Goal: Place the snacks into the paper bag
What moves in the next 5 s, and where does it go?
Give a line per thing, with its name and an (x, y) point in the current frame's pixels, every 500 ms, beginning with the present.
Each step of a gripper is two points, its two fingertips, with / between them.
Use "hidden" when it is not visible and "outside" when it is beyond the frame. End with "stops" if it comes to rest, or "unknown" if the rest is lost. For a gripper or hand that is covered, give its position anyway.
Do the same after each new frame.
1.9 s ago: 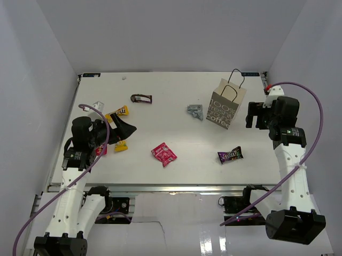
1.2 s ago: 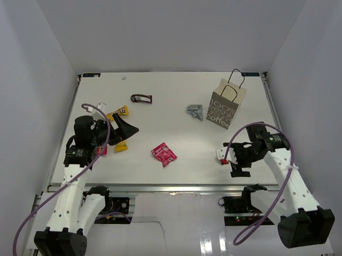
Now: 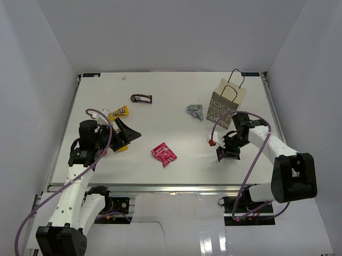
purple candy packet: (228, 154) (234, 101) (238, 71) hidden hidden hidden hidden hidden hidden hidden hidden
red snack packet: (164, 154) (164, 154) (164, 154) (164, 154) (164, 154) (164, 154) (169, 154) (173, 155) (176, 157) (180, 152) (183, 150)
robot's left gripper: (130, 141)/(140, 134) (131, 141)/(141, 135) (131, 141)/(141, 135) (133, 142)/(142, 135) (143, 154)/(154, 145) (151, 163)/(164, 156) (159, 156)/(170, 149) (167, 152)/(168, 151) (172, 151)/(172, 151) (176, 145)/(176, 145) (181, 143)/(181, 143)
robot's right gripper: (223, 157)/(223, 154) (228, 78)/(229, 75) (236, 66)/(238, 65) (231, 80)/(237, 77) (233, 81)/(249, 69) (228, 125)/(239, 111) (225, 132)/(234, 118) (223, 137)/(232, 123) (213, 166)/(213, 148) (202, 159)/(203, 143) (185, 147)/(192, 142)

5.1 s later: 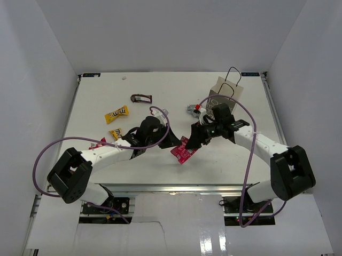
red snack packet: (184, 150) (185, 148) (210, 85) (231, 74) hidden hidden hidden hidden hidden hidden hidden
red snack packet: (98, 148) (98, 148) hidden hidden (98, 148) hidden (98, 148) (97, 146) (109, 127) (156, 137) (174, 152)
robot's left gripper: (181, 143)/(181, 143) (177, 140)/(185, 139) (150, 117)/(163, 117) (141, 130)/(155, 129) (140, 134)/(156, 132) (110, 140)/(125, 131) (95, 151)/(109, 143) (101, 146)/(103, 145) (114, 127)/(114, 127) (163, 141)/(163, 141) (177, 154)/(177, 154)
robot's right gripper: (185, 147)/(190, 143) (186, 143)/(186, 143) (215, 80)/(215, 79) (242, 63)/(242, 62) (233, 83)/(239, 78) (235, 76)/(248, 59) (224, 120)/(231, 104) (221, 129)/(227, 113) (209, 145)/(207, 125) (193, 151)/(184, 132) (181, 152)/(169, 134)

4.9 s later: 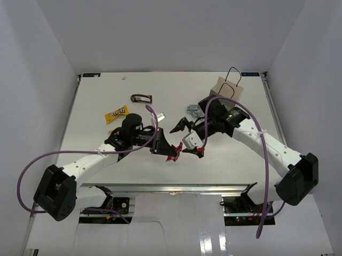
red snack packet: (174, 152) (174, 151) (175, 152) (181, 149) (194, 113) (232, 69) (255, 60) (256, 66) (239, 79) (233, 79) hidden
robot's left gripper: (176, 154)/(176, 154) (178, 152)/(178, 152) (176, 152)/(178, 152) (160, 132)/(169, 137) (141, 129)/(155, 131) (141, 134)/(155, 134) (139, 138)/(153, 137) (138, 140)/(153, 138) (139, 140)/(153, 138) (136, 140)/(151, 137) (120, 138)/(136, 132)
robot's right gripper: (181, 151)/(170, 133) (180, 152)/(174, 144) (178, 150)/(177, 149) (185, 151)/(184, 150) (198, 120)/(198, 119) (234, 77)/(235, 75) (263, 63)/(264, 63) (262, 75)/(263, 75) (237, 89)/(238, 88) (232, 89)/(237, 86) (238, 87)/(253, 73)

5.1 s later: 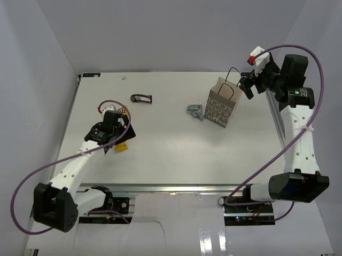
yellow candy packet: (119, 140) (119, 140) (126, 137) (161, 133) (171, 135) (177, 125) (210, 75) (240, 61) (239, 67) (237, 65) hidden
robot's left gripper: (116, 140)/(132, 133) (111, 142)/(124, 138) (126, 138)/(130, 136) (161, 135)/(163, 135) (172, 135)/(174, 136) (171, 133)/(178, 135) (155, 118)/(167, 123) (149, 124)/(164, 126) (143, 126)/(158, 125) (142, 125)/(158, 124) (138, 126)/(154, 124)
robot's right gripper: (239, 86)/(255, 71) (230, 124)/(239, 109) (215, 134)/(218, 122) (183, 130)/(190, 126) (167, 125)/(173, 126) (170, 125)/(171, 125) (208, 70)/(208, 69) (241, 55)/(242, 54) (237, 68)/(238, 67) (239, 55)/(240, 54) (229, 77)/(235, 73)

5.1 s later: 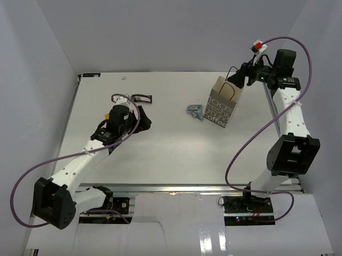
yellow candy packet: (116, 114) (116, 114) (117, 114) (120, 114) (144, 125) (171, 140) (175, 136) (178, 127) (204, 88) (227, 77) hidden
robot's left gripper: (134, 125)/(150, 121) (112, 122)/(123, 110) (117, 121)/(118, 107) (118, 115)/(118, 112) (147, 120)/(148, 119) (173, 138)/(174, 139) (175, 140)/(177, 141) (174, 135)/(180, 141) (162, 125)/(169, 136) (158, 128)/(168, 134) (158, 128)/(169, 133)
robot's right gripper: (228, 78)/(236, 72) (236, 83)/(248, 69) (231, 99)/(241, 86) (230, 104)/(237, 87) (194, 131)/(195, 116) (169, 131)/(177, 125) (170, 132)/(172, 132) (173, 121)/(173, 120) (220, 57)/(222, 55) (236, 58)/(239, 57) (230, 65)/(241, 56)

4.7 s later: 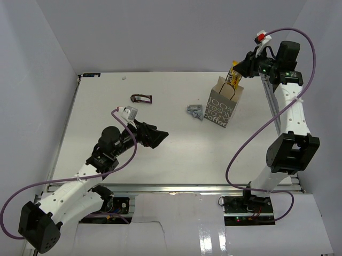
yellow candy packet: (234, 75) hidden (229, 100) stops
silver snack packet: (196, 111) (196, 111) (196, 111) (196, 111) (194, 112) (204, 89) (224, 67) (229, 82) hidden hidden hidden
robot's left gripper: (157, 127)/(168, 133) (157, 126)/(168, 129) (147, 123)/(159, 125) (145, 126)/(157, 126) (145, 126)/(157, 126) (146, 127)/(158, 127) (147, 128)/(159, 128) (148, 129)/(160, 129) (142, 122)/(155, 116) (129, 109)/(135, 95) (140, 108)/(142, 95)
robot's right gripper: (234, 67)/(237, 65) (206, 67)/(217, 50) (182, 110)/(191, 96) (189, 117)/(197, 108) (196, 117)/(198, 115) (189, 102)/(190, 101) (232, 65)/(233, 63) (229, 84)/(230, 82) (232, 87)/(236, 80) (236, 89)/(249, 77) (233, 99)/(244, 89)

